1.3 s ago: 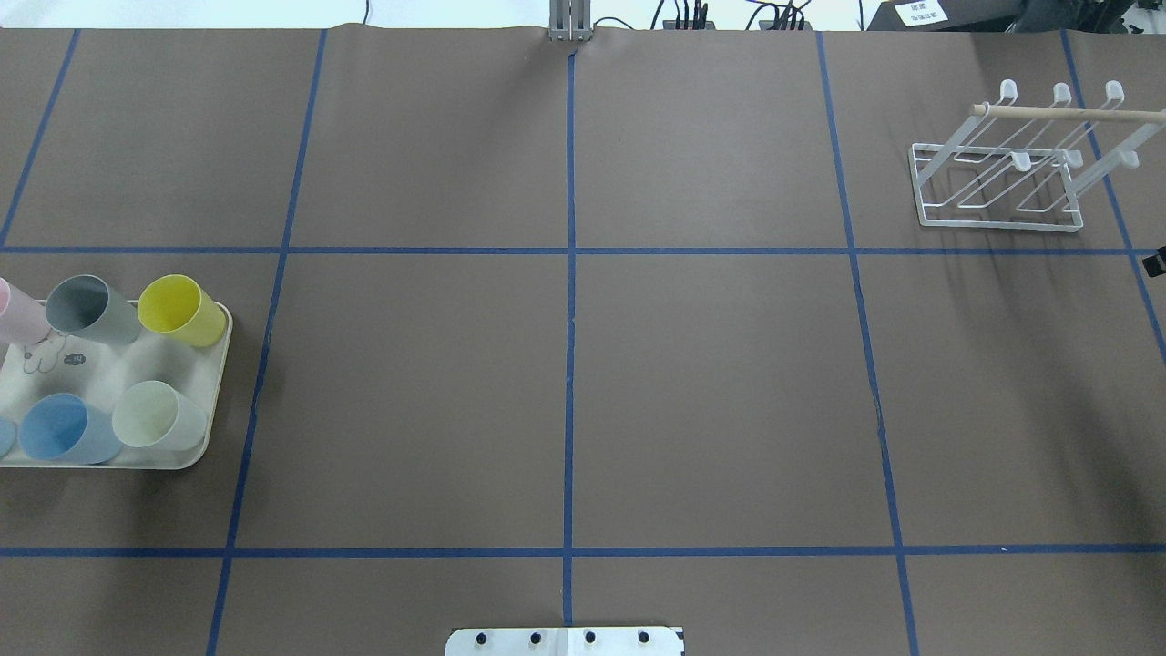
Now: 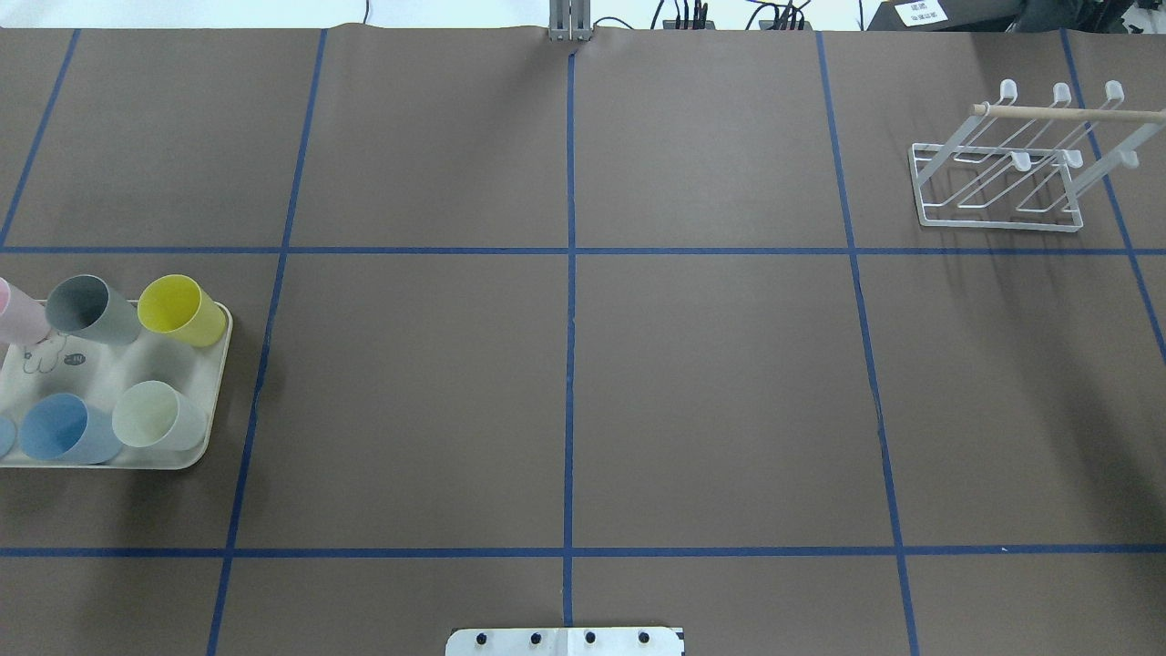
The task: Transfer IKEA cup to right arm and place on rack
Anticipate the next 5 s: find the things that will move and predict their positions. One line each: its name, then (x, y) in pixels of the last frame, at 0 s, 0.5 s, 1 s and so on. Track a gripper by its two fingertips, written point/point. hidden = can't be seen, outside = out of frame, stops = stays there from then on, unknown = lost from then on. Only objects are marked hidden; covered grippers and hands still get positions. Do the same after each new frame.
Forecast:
pink cup: (9, 312) (9, 312) (9, 313) (9, 313) (2, 227) (23, 156) (104, 134) (241, 137) (379, 140) (473, 146) (496, 157)
robot's left gripper: outside outside outside outside outside (9, 155)/(11, 154) (184, 178)/(186, 176) (319, 196)/(321, 194) (422, 185)/(424, 182) (471, 197)/(472, 193) (491, 204)/(491, 199)
robot's right gripper: outside (1144, 277)/outside (1127, 277)/outside (1083, 278)/(1143, 255) (974, 290)/(1030, 267) (814, 269)/(870, 265) (662, 228)/(715, 251) (589, 232)/(616, 274) (566, 214)/(574, 271) (547, 177)/(543, 248) (544, 178)/(535, 251)

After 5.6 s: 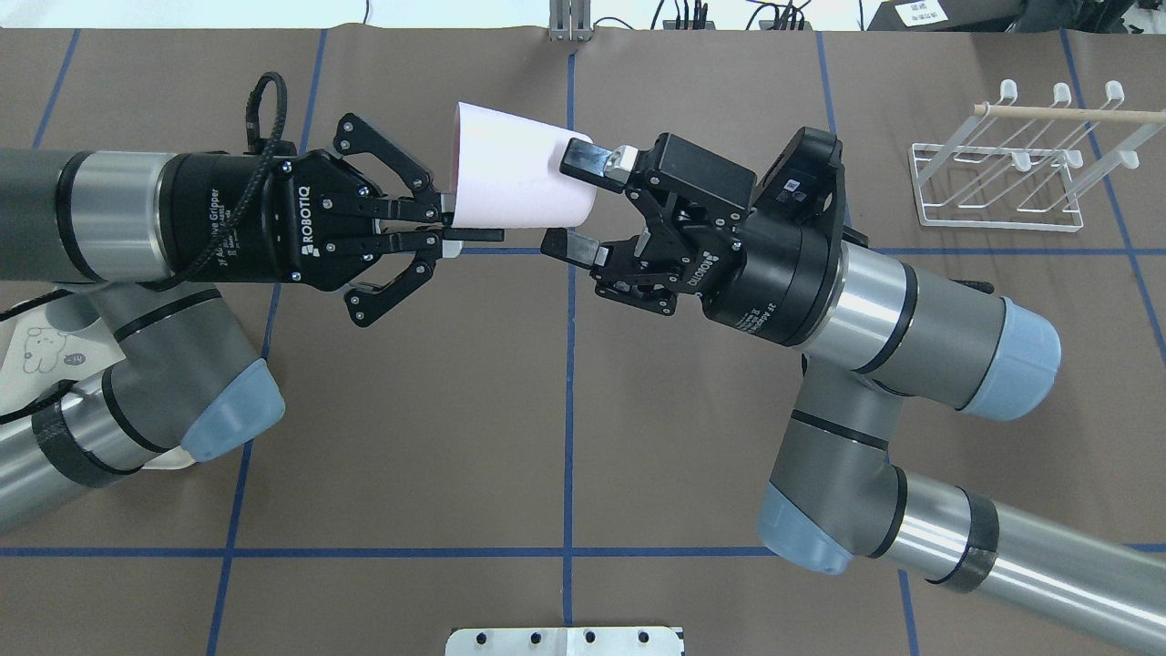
pink cup: (521, 169) (527, 176) (533, 183) (532, 189) (551, 184) (657, 180) (805, 169) (954, 157) (1071, 149) (1055, 160) (1023, 172)
robot's left gripper: (502, 225)/(502, 221) (510, 235)/(510, 231) (513, 241)/(513, 236) (507, 262)/(506, 216) (444, 281)/(432, 163) (390, 272)/(383, 186) (368, 255)/(370, 183) (357, 244)/(369, 179) (356, 242)/(369, 177) (355, 240)/(367, 175) (350, 233)/(363, 169)
robot's right gripper: (560, 155)/(543, 231) (564, 150)/(547, 226) (562, 151)/(546, 223) (557, 159)/(545, 214) (594, 154)/(585, 202) (669, 156)/(691, 179) (879, 75)/(919, 79) (1040, 111)/(1089, 96) (1059, 145)/(1108, 129) (1041, 149)/(1089, 134) (1007, 161)/(1052, 146)

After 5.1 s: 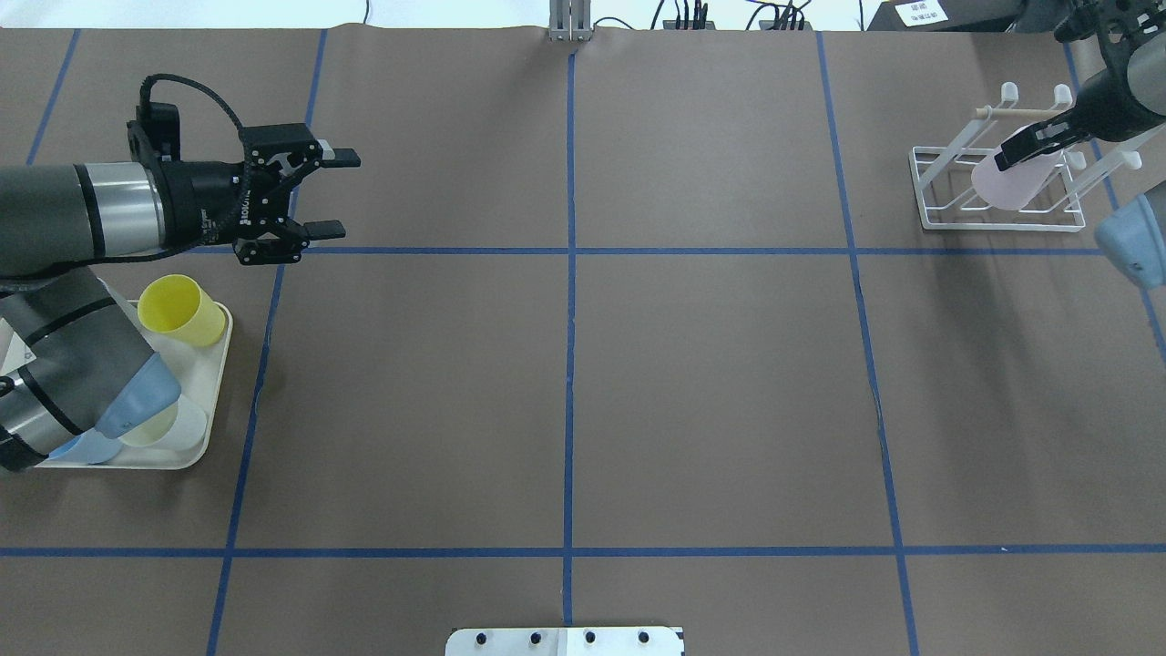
robot's left gripper: (343, 224)/(356, 160) (267, 186)/(298, 135) (105, 238)/(154, 214) outside/(2, 300) outside outside outside outside outside outside (95, 221)/(97, 219)
robot's right gripper: (999, 163)/(1044, 148) (981, 168)/(1039, 146) (972, 166)/(1028, 145) (973, 170)/(1030, 152) (964, 182)/(1021, 164) (954, 188)/(1011, 171) (949, 190)/(1005, 172) (938, 189)/(995, 172) (889, 171)/(948, 160) (791, 170)/(850, 174) (679, 189)/(722, 223)

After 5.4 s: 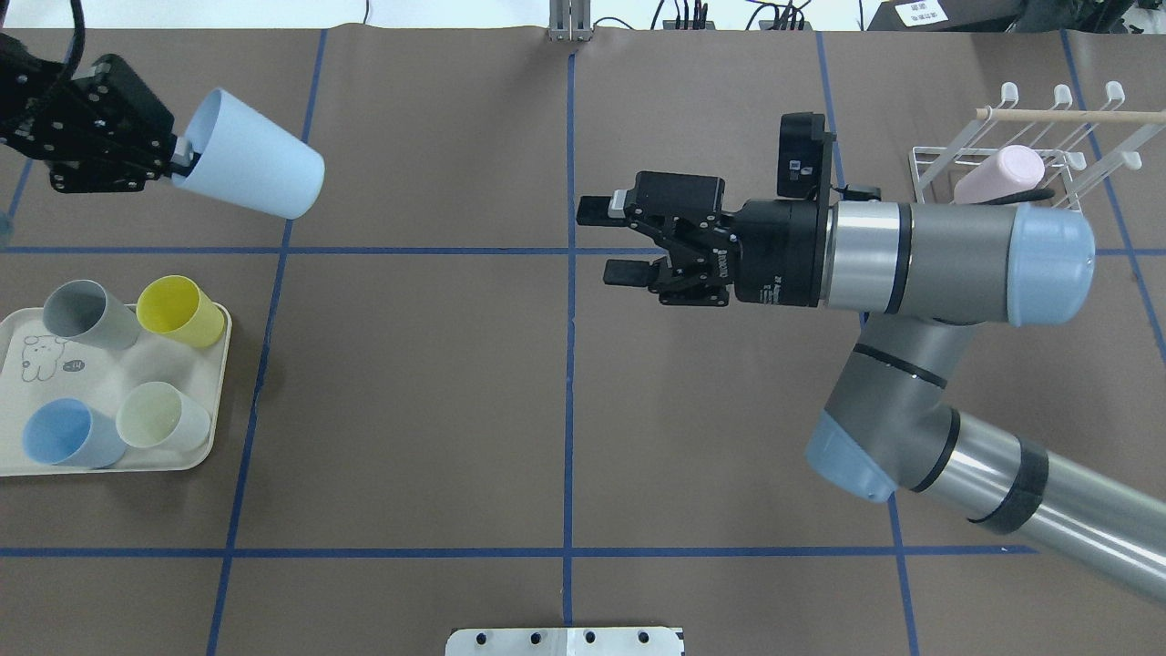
light blue cup: (250, 155) (361, 123) (415, 117) (427, 130) (431, 147) (435, 164) (433, 165) (445, 160) (499, 157) (858, 123) (1063, 90)
robot's left gripper: (227, 180)/(228, 178) (371, 154)/(371, 151) (393, 159)/(393, 155) (418, 194)/(418, 190) (420, 212)/(420, 207) (422, 222)/(422, 217) (421, 225)/(421, 217) (392, 263)/(388, 152) (338, 229)/(329, 119) (315, 196)/(307, 96) (300, 177)/(297, 91)
robot's right gripper: (581, 211)/(607, 265) (518, 220)/(531, 286) (482, 143)/(486, 233) (475, 119)/(475, 216) (476, 114)/(475, 212) (476, 111)/(474, 208) (465, 124)/(466, 194) (477, 120)/(475, 190) (593, 128)/(594, 183) (858, 88)/(871, 123) (1061, 57)/(1090, 81)

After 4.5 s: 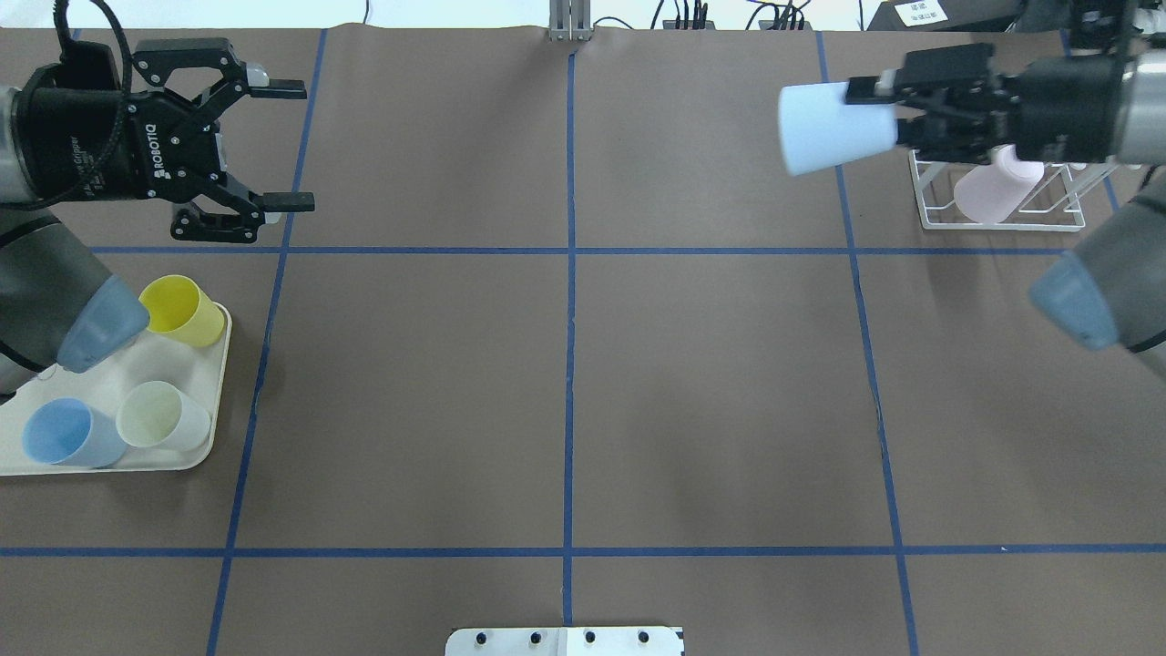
light blue cup: (838, 126) (1043, 93) (1085, 103) (1107, 119) (1124, 134) (1111, 140) (1097, 147) (1084, 155) (1073, 163) (1061, 174) (1058, 179)
robot's left gripper: (316, 197)/(307, 96) (304, 182)/(301, 94) (232, 140)/(248, 81) (184, 130)/(222, 94) (179, 132)/(219, 98) (179, 133)/(219, 99) (179, 133)/(219, 99) (179, 132)/(219, 98) (179, 130)/(219, 96) (177, 126)/(216, 91) (88, 100)/(134, 73)
robot's right gripper: (829, 94)/(842, 130) (1051, 54)/(1077, 80) (1125, 95)/outside (1141, 104)/outside (1115, 115)/(1164, 108) (1090, 122)/(1137, 115) (1078, 129)/(1124, 121) (1059, 141)/(1104, 132) (1047, 149)/(1091, 138) (1039, 145)/(1088, 133) (1037, 147)/(1096, 133)

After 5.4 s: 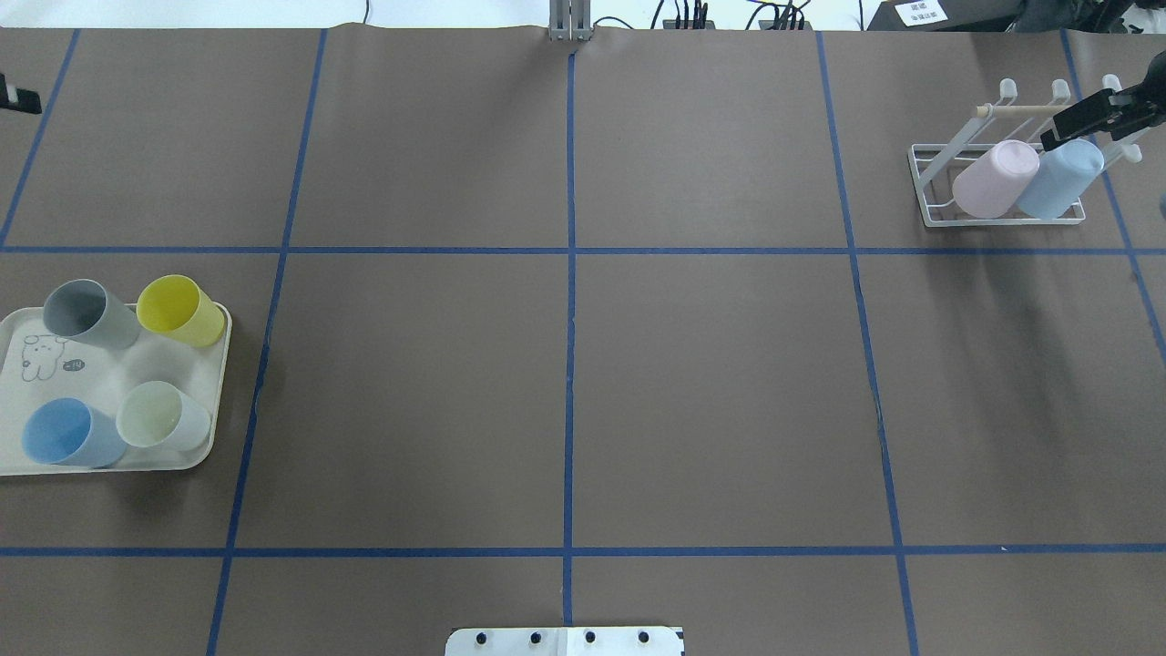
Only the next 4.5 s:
grey cup: (89, 315) (89, 315) (89, 315) (83, 308) (56, 273) (60, 238) (149, 202) (289, 192) (438, 248) (496, 282)
robot's left gripper: outside/(40, 110) outside/(47, 254) (11, 302)/(72, 296) (35, 312)/(73, 308) (44, 297)/(46, 297) outside (72, 201)/(73, 200) (248, 209)/(249, 207) (406, 280)/(407, 278) (463, 324)/(463, 322)
robot's right gripper: (1043, 144)/(1106, 133) (1045, 144)/(1110, 140) (1043, 147)/(1107, 145) (1032, 155)/(1096, 153) (1006, 155)/(1069, 154) (912, 152)/(974, 156) (799, 152)/(851, 180) (731, 175)/(755, 224) (700, 198)/(686, 261) (645, 225)/(626, 289)

